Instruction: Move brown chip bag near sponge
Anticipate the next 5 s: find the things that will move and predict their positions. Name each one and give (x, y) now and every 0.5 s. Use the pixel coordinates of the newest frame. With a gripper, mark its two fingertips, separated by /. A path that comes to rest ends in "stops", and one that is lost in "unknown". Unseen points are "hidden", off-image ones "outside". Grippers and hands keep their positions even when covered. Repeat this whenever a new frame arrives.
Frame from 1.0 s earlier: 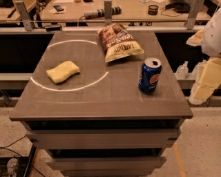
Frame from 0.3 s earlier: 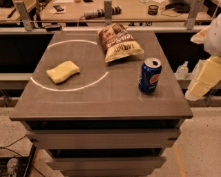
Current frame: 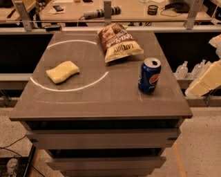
robot gripper with yellow fingers: (189, 95)/(190, 87) (191, 75)/(194, 72) (193, 48)/(195, 49) (182, 31)/(185, 33) (165, 27)/(168, 29) (152, 22)/(155, 23) (149, 16)/(152, 17) (145, 21)/(148, 22) (142, 28)/(145, 29) (132, 40)/(135, 41) (122, 53)/(126, 53)

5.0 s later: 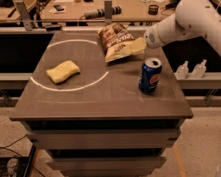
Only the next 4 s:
brown chip bag: (119, 43) (119, 43) (119, 43) (119, 42) (118, 41) (116, 41) (110, 43) (102, 45) (96, 51)
robot gripper with yellow fingers: (122, 53)/(126, 53) (120, 52)/(123, 54) (118, 52)/(121, 54) (116, 51)/(119, 54) (118, 49)/(120, 53) (119, 48)/(120, 52) (113, 46)/(115, 51) (107, 46)/(109, 51) (102, 51)/(104, 55)

